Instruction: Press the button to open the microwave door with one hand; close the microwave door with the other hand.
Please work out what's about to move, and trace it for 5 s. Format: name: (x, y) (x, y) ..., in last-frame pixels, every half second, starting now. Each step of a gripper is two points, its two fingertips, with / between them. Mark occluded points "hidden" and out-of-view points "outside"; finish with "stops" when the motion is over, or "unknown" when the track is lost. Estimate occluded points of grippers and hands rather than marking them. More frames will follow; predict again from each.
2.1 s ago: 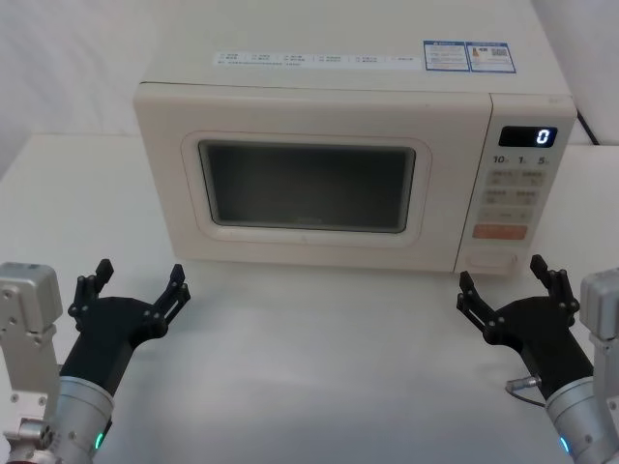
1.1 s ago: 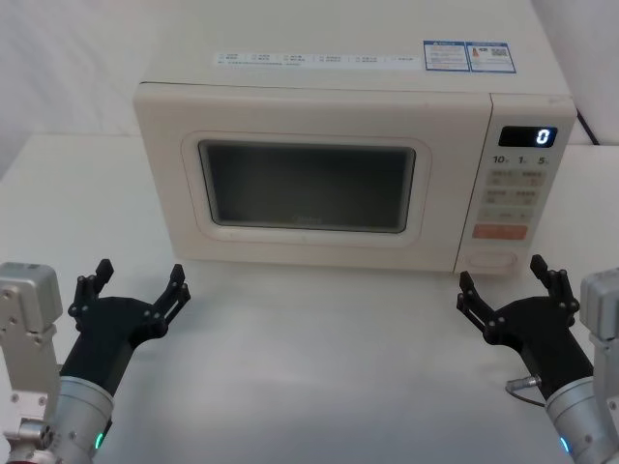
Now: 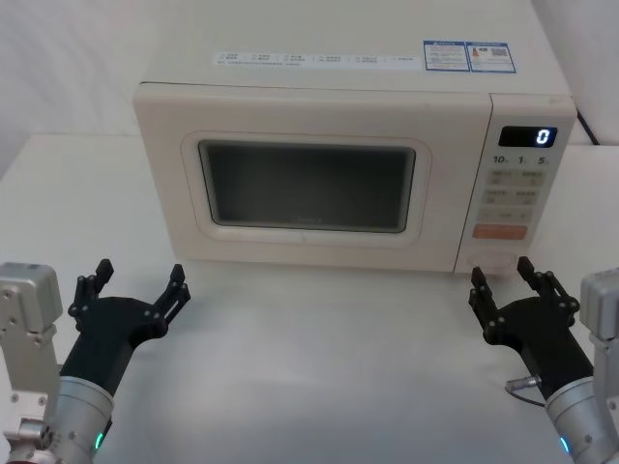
robot's right gripper: (480, 264)/(524, 255) (497, 263)/(510, 261) (504, 264)/(506, 264) (504, 264)/(506, 264) (504, 264)/(506, 264) (508, 268)/(510, 267) (499, 272)/(501, 271) (497, 268)/(499, 268) (493, 257)/(495, 257) (494, 248)/(496, 248) (491, 247)/(493, 247)

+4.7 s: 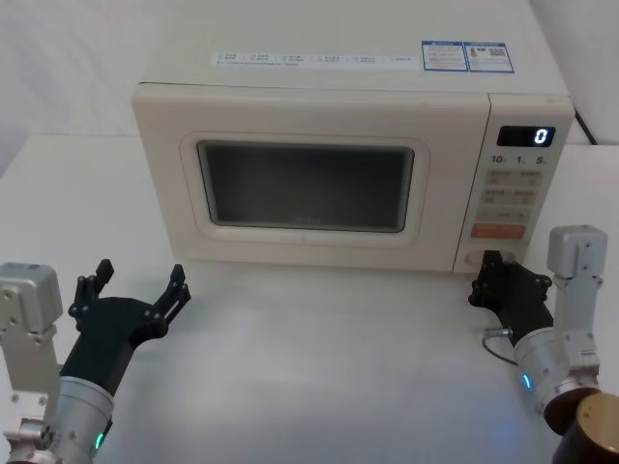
cream microwave door with window: (313, 176) (315, 192) (291, 230) (231, 277) (200, 283) (204, 283) stops
robot's right gripper: (492, 248)/(494, 248) (491, 246)/(492, 246) (495, 244)/(497, 244) (510, 248)/(512, 248) (518, 256)/(520, 256) (510, 264)/(512, 264) (498, 267)/(522, 261) (484, 269)/(536, 257) stops

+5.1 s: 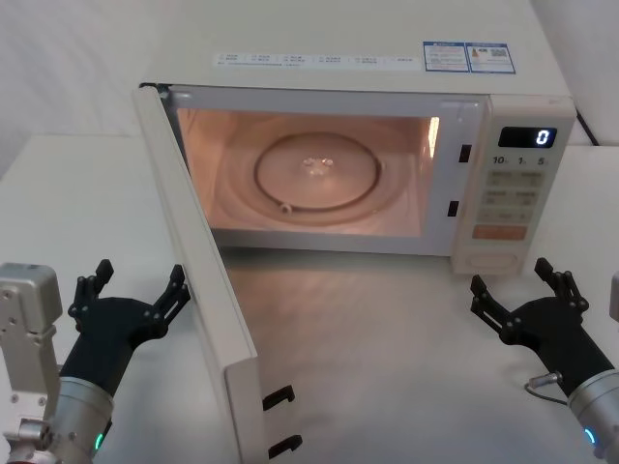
robot's left gripper: (109, 263)/(175, 267) (109, 263)/(175, 267) (109, 263)/(175, 267) (110, 263)/(175, 267) (122, 263)/(163, 265) (137, 267)/(145, 267) (139, 268)/(141, 269) (140, 268)/(142, 268) (118, 265)/(120, 265) (121, 248)/(123, 248) (138, 207)/(140, 208)

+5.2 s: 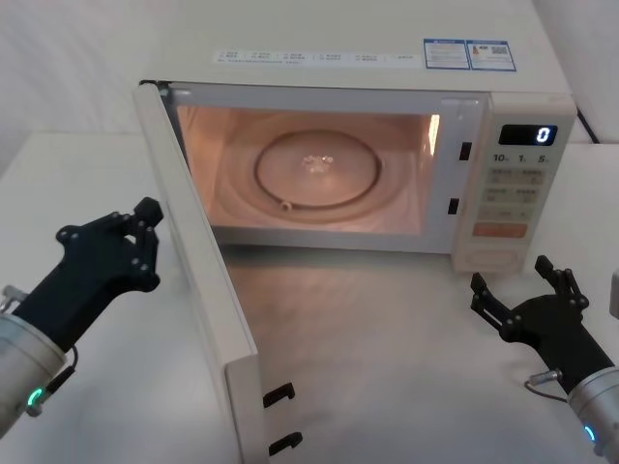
cream microwave door with window: (205, 281) (258, 264) (291, 241) (307, 221) (314, 204) (315, 191) (314, 183) (313, 179) stops
robot's left gripper: (153, 204)/(155, 204) (205, 192)/(207, 193) (248, 187)/(250, 188) (283, 167)/(285, 168) (307, 156)/(308, 157) (307, 143)/(308, 144) (301, 134)/(303, 135) (299, 131)/(301, 132) (297, 132)/(299, 132) (284, 148)/(286, 149) (241, 172)/(246, 174)

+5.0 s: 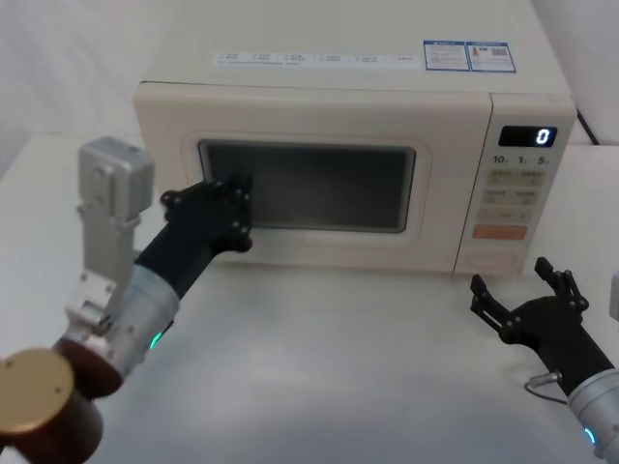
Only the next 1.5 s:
robot's left gripper: (241, 172)/(246, 174) (170, 217)/(204, 226) (134, 263)/(194, 274) (132, 269)/(195, 281)

